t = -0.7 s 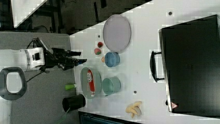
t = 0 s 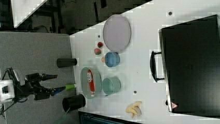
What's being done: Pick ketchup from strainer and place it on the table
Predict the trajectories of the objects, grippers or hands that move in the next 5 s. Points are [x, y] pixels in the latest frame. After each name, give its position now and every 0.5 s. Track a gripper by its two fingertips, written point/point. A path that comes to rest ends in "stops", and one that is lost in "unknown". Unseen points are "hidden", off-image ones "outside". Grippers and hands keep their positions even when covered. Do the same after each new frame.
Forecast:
red ketchup bottle: [91, 82] [91, 82] [91, 82] [91, 82] [91, 82] [91, 82] [85, 81] [79, 80] [73, 79] [77, 71] [88, 62]
robot gripper: [66, 88]/[57, 76] [69, 88]/[62, 80] [72, 88]/[66, 83] [76, 88]/[71, 86] [84, 86]/[80, 85] [92, 85]/[88, 84] [88, 84]/[84, 83] [82, 83]/[78, 83] [77, 82]/[71, 82] [81, 74]/[75, 74] [91, 65]/[85, 66]

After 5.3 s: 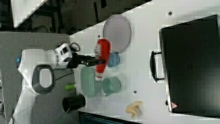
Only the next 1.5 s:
red ketchup bottle: [102, 58] [118, 63] [129, 68] [134, 72]
robot gripper: [106, 61]/[99, 62] [121, 68]/[115, 67] [132, 72]/[126, 72] [136, 76]/[131, 75]

